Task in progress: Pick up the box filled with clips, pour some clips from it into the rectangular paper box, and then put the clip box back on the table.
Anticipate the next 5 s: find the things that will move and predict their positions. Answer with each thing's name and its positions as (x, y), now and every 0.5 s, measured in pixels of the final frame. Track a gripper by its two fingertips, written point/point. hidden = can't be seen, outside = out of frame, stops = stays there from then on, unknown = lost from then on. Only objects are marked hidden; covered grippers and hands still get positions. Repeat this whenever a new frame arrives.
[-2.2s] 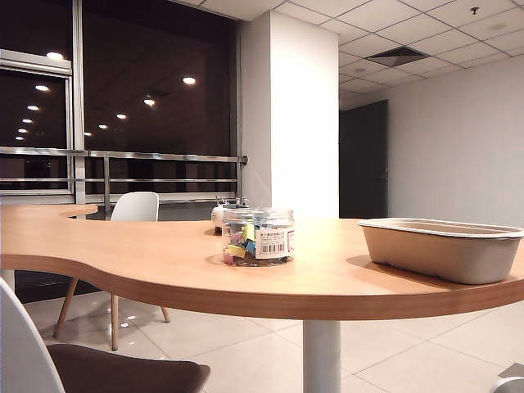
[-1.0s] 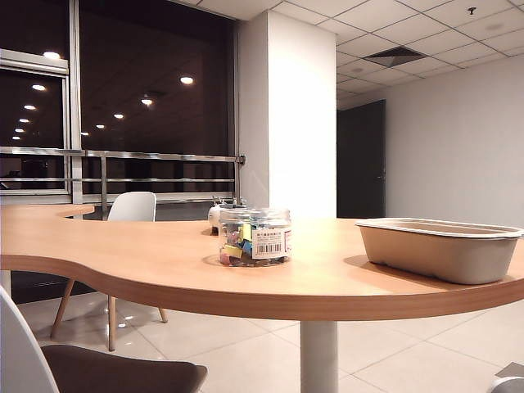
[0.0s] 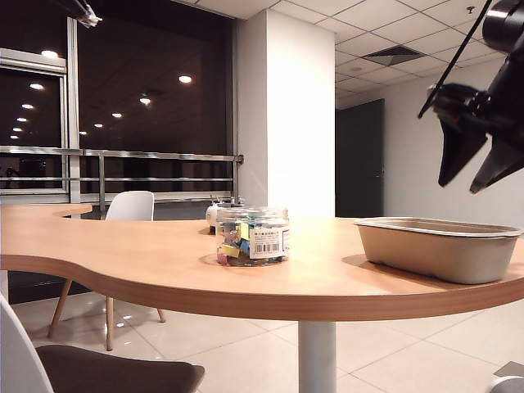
rectangular brown paper box: (440, 249) (440, 249) (422, 246) (375, 239) (373, 245) stops
clear plastic clip jar: (251, 237) (251, 237) (251, 237) (251, 237) (251, 237) (251, 237) (251, 237) (251, 237) (249, 237) (242, 238) (235, 237)
colorful binder clips: (249, 244) (249, 244) (249, 244) (249, 244) (249, 244) (249, 244) (249, 244) (249, 244) (247, 244) (240, 244) (233, 243)
robot's left gripper: (85, 22)/(87, 20) (84, 21)/(86, 20) (84, 21)/(86, 20) (84, 21)/(86, 19) (84, 22)/(87, 20) (121, 72)/(123, 71) (165, 158)/(211, 132) (190, 219)/(235, 199) (184, 229)/(229, 216) (199, 234)/(223, 226) (207, 234)/(215, 231)
robot's right gripper: (442, 187)/(469, 194) (436, 219)/(463, 225) (440, 243)/(457, 246) (388, 234)/(394, 235) (380, 225)/(396, 227) (391, 153)/(392, 153) (391, 79)/(392, 79) (381, 69)/(383, 69) (379, 69)/(381, 69) (381, 61)/(382, 62) (382, 57)/(383, 57)

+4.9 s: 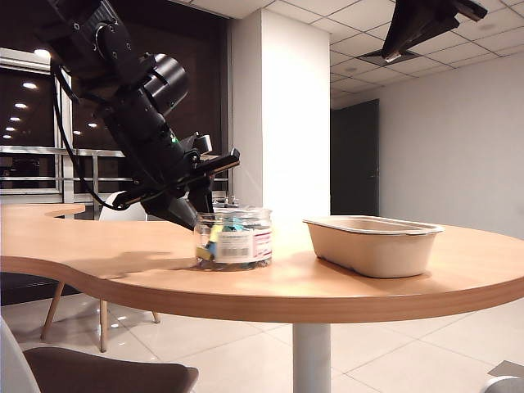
clear plastic clip jar: (233, 239) (236, 226) (259, 174) (309, 124) (344, 156) (349, 159) (348, 163) (351, 163) (354, 163) (352, 162) (348, 151)
colorful binder clips: (232, 246) (236, 232) (259, 179) (309, 129) (344, 160) (348, 163) (347, 166) (350, 167) (354, 168) (353, 167) (350, 156)
robot's left gripper: (204, 235)/(217, 230) (209, 236)/(212, 236) (239, 114)/(242, 114) (288, 149)/(291, 148) (315, 148)/(318, 148) (325, 153)/(327, 154) (321, 148)/(324, 149) (324, 156)/(327, 158) (330, 134)/(333, 136) (339, 126)/(341, 129) (334, 111)/(336, 114)
robot's right gripper: (382, 57)/(383, 57) (382, 57)/(383, 57) (383, 50)/(384, 51) (387, 37)/(388, 37) (390, 35)/(391, 35) (393, 29)/(394, 29) (395, 17)/(396, 18) (395, 17)/(396, 17) (395, 16)/(396, 16) (400, 18)/(401, 18) (400, 19)/(401, 19)

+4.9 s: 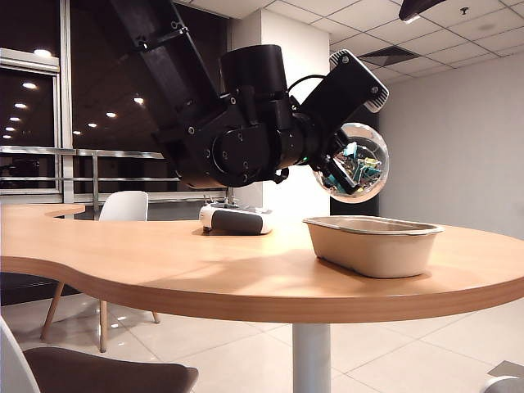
clear plastic clip jar: (350, 163) (345, 115) (347, 163) (341, 157) (343, 146) (352, 146) (357, 154) (346, 149) (327, 143) (282, 134) (221, 177)
colorful binder clips: (351, 168) (347, 120) (349, 168) (343, 163) (343, 152) (351, 158) (357, 169) (352, 162) (345, 161) hidden hidden
robot's left gripper: (338, 125)/(340, 128) (326, 83)/(328, 85) (332, 117)/(335, 119) (342, 125)/(343, 128) (344, 101)/(344, 105) (356, 85)/(356, 89) (355, 109)/(356, 113) (330, 112)/(333, 115) (312, 125)/(314, 126) (259, 122)/(262, 123) (185, 168)/(188, 168)
robot's right gripper: (400, 18)/(401, 19) (401, 20)/(402, 20) (405, 22)/(406, 23) (406, 23)/(407, 23) (406, 23)/(407, 23) (407, 26)/(408, 26) stops

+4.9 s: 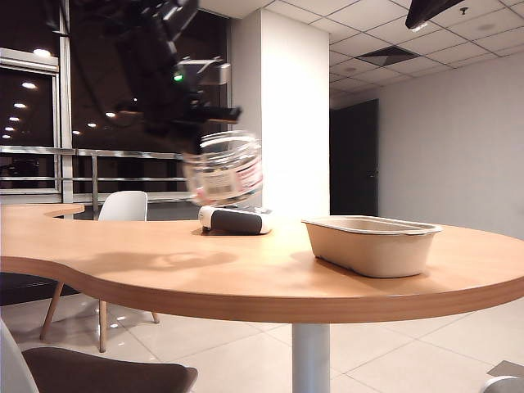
clear plastic clip jar: (223, 169) (214, 207) (212, 228) (214, 238) stops
robot's left gripper: (197, 162)/(200, 163) (185, 206)/(188, 207) (191, 224)/(195, 225) (187, 202)/(208, 205) (190, 79)/(192, 79) outside (53, 38)/(56, 37) (13, 54)/(16, 53) outside outside outside
robot's right gripper: (407, 27)/(408, 27) (407, 27)/(408, 27) (407, 27)/(408, 27) (407, 27)/(408, 27) outside outside outside outside outside outside outside

